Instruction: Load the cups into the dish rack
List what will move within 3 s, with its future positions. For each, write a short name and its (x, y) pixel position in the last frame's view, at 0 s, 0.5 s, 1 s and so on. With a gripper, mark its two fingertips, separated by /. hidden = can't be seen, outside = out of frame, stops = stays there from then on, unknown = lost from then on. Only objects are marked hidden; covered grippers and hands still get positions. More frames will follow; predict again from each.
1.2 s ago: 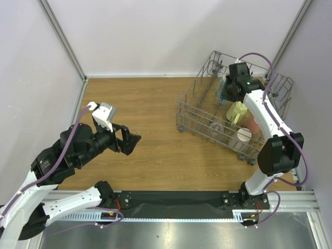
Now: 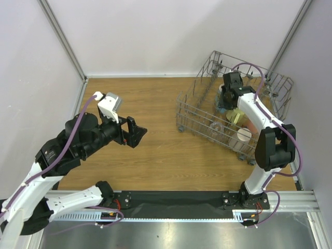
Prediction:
robot's left gripper: (128, 120)/(147, 128) (125, 119)/(144, 127) (126, 119)/(145, 127) (131, 119)/(150, 127) (138, 119)/(156, 127) (147, 118)/(163, 123) (159, 132)/(170, 131)
robot's right gripper: (221, 107)/(224, 107) (219, 110)/(222, 111) (217, 108)/(228, 111) (213, 101)/(227, 104) (215, 94)/(231, 98) (224, 91)/(241, 95) (222, 115)/(238, 121)

